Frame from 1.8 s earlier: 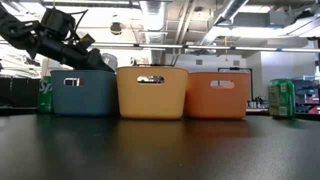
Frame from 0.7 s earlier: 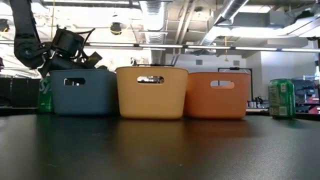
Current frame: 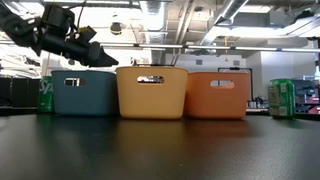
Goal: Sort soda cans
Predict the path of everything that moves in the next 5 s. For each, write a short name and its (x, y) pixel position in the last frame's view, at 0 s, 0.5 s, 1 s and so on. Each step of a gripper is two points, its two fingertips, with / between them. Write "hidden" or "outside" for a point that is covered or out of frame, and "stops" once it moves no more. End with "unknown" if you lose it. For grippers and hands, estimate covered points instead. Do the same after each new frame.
left gripper: (118, 63)/(112, 66) (102, 55)/(98, 60) (89, 80)/(85, 81) (95, 95)/(90, 95) (94, 86)/(89, 87) (98, 70)/(95, 71) (105, 47)/(103, 49) (113, 24)/(110, 26) (120, 15)/(118, 18) (119, 19)/(118, 21) (119, 19)/(118, 22)

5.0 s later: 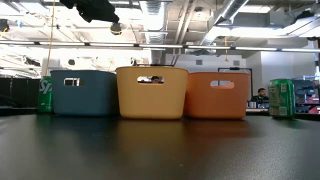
blue and white soda can: hidden (316, 65) (235, 76) (173, 72) (156, 73) (154, 85) (154, 85) (154, 85) (154, 85) (158, 85) (161, 85)
left gripper: (119, 19)/(118, 22) (118, 24)/(115, 26) (113, 57)/(110, 60) (113, 54)/(109, 58) (114, 52)/(110, 56) (115, 49)/(112, 53) (126, 36)/(122, 40) (134, 55)/(131, 59) (138, 51)/(135, 59) (148, 67)/(142, 75) (160, 44)/(150, 59)
right gripper: outside outside (242, 49)/(231, 46) (178, 48)/(179, 44) (158, 52)/(163, 50) (149, 63)/(158, 60) (144, 46)/(161, 48) (173, 32)/(183, 25) outside outside outside

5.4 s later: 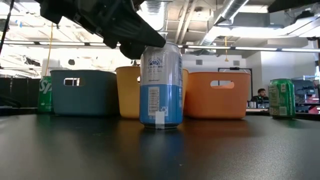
blue and white soda can: (161, 85) (161, 86) (141, 74) (108, 54) (89, 38) (87, 45) (84, 75) hidden hidden hidden hidden
left gripper: (165, 44)/(153, 58) (170, 53)/(159, 62) (153, 47)/(141, 52) (120, 30)/(106, 35) (100, 17)/(87, 22) (98, 32)/(81, 33) (97, 62)/(79, 62) (94, 79)/(76, 78) (95, 85)/(74, 84) (97, 82)/(74, 82) (101, 65)/(84, 68)
right gripper: (268, 10)/(274, 11) outside outside outside (220, 5)/(236, 11) (221, 13)/(238, 15) (221, 15)/(238, 17) (220, 13)/(237, 16) (219, 13)/(237, 16) (220, 14)/(237, 17) (222, 18)/(238, 19)

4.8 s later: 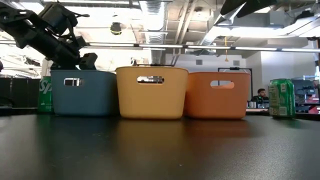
green Sprite can: (282, 98) (282, 98) (282, 98) (282, 98) (282, 98) (281, 98) (278, 100) (283, 108) (286, 108) (289, 109) (280, 101)
orange plastic bin: (217, 95) (217, 95) (217, 95) (217, 95) (217, 95) (217, 95) (217, 95) (217, 95) (217, 95) (226, 88) (223, 89)
left gripper: (98, 78)/(73, 78) (103, 45)/(94, 52) (90, 22)/(87, 28) (66, 13)/(59, 12) (65, 7)/(59, 6) (65, 6)/(59, 6) (65, 8)/(59, 7) (64, 8)/(59, 7) (64, 9)/(59, 8) (64, 11)/(58, 11) (64, 13)/(58, 12)
right gripper: (221, 15)/(238, 17) (225, 23)/(240, 23) (234, 36)/(247, 34) (246, 53)/(258, 50) (259, 67)/(275, 64) (272, 80)/(289, 75) (263, 84)/(280, 81) (265, 88)/(283, 87) (255, 93)/(276, 95) (267, 102)/(283, 104) (274, 99)/(278, 99)

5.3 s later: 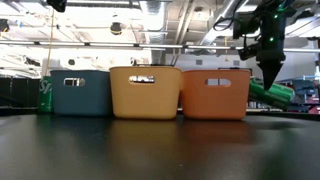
green Sprite can: (269, 93) (266, 80) hidden hidden hidden hidden hidden hidden hidden hidden (183, 25)
left gripper: (64, 12)/(58, 12) (71, 12)/(65, 10) (107, 9)/(101, 3) (126, 6)/(120, 0) (134, 10)/(134, 24) (130, 48)/(127, 51) (131, 46)/(126, 50) (130, 47)/(125, 53) (131, 47)/(126, 53) (138, 34)/(133, 44) (149, 10)/(145, 27)
right gripper: (269, 91)/(266, 90) (260, 66)/(254, 68) (218, 21)/(218, 32) (197, 33)/(203, 42) (210, 76)/(214, 80) (212, 100)/(221, 102) (208, 104)/(217, 106) (208, 107)/(216, 109) (208, 103)/(215, 105) (200, 75)/(201, 79) (183, 24)/(175, 33)

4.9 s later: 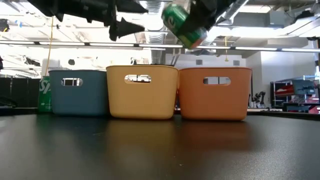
green Sprite can: (184, 26) (181, 20) (178, 13) (176, 9) (176, 8) (176, 7) (175, 11) (179, 15) (188, 17) (198, 20) (171, 57)
left gripper: (149, 11)/(145, 29) (151, 6)/(147, 18) (153, 2)/(149, 8) (158, 0)/(154, 3) (165, 0)/(161, 3) (173, 0)/(167, 3) (173, 0)/(168, 5) (179, 0)/(171, 7) (191, 1)/(179, 8) (202, 1)/(187, 10) (183, 42)/(165, 46)
right gripper: (184, 26)/(176, 35) (181, 18)/(172, 25) (177, 9)/(168, 16) (176, 5)/(166, 11) (175, 4)/(166, 9) (175, 3)/(166, 8) (181, 9)/(171, 9) (192, 14)/(185, 13) (212, 18)/(213, 21) (233, 22)/(242, 30) (242, 25)/(252, 31)

